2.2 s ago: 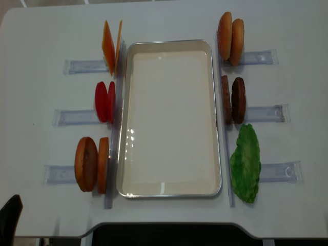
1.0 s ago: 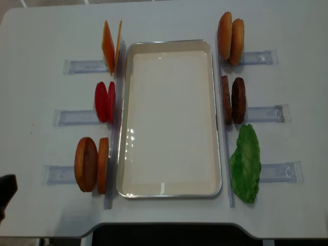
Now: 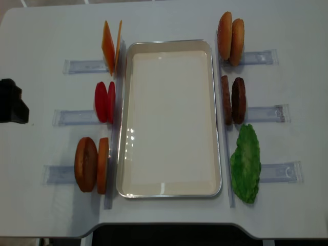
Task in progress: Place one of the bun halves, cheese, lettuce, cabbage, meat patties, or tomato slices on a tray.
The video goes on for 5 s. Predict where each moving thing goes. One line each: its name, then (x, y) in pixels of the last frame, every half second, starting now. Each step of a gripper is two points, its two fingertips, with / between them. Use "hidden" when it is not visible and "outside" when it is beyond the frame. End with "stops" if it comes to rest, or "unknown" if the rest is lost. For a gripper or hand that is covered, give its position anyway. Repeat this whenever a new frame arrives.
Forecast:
robot's left gripper: outside/(23, 105) outside/(22, 107) (18, 111)/(49, 108) (59, 128)/(91, 127) (83, 146)/(114, 148) (85, 150)/(115, 152) (90, 150)/(120, 152) (92, 154)/(121, 158) (96, 156)/(109, 159) (97, 157)/(105, 159) (103, 161)/(111, 162)

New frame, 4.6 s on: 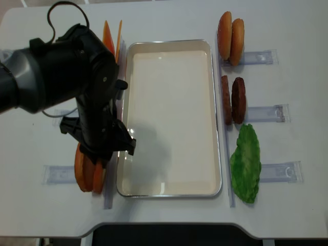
bun half with pale cut face: (100, 166) (102, 168) (104, 162) (105, 156) (112, 147) (137, 133) (164, 127) (173, 136) (173, 139) (172, 143) (170, 147)
robot's left gripper: (98, 158)/(106, 159) (104, 161)/(112, 162) (113, 160)/(121, 160) (106, 149)/(114, 149) (109, 136)/(116, 136) (129, 118)/(135, 116) (164, 120)/(168, 117) (176, 130)/(180, 127) (175, 133)/(179, 131) (173, 136)/(178, 134) (162, 143)/(177, 136)

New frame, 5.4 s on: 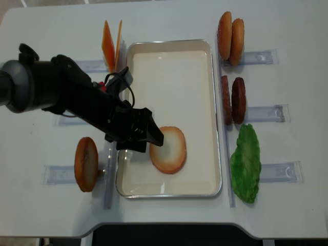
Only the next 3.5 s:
robot's left gripper: (154, 142)/(173, 134) (138, 130)/(162, 124) (86, 125)/(115, 124) (53, 116)/(84, 116) (10, 107)/(41, 106) outside/(15, 116) outside/(13, 169) outside/(17, 175)

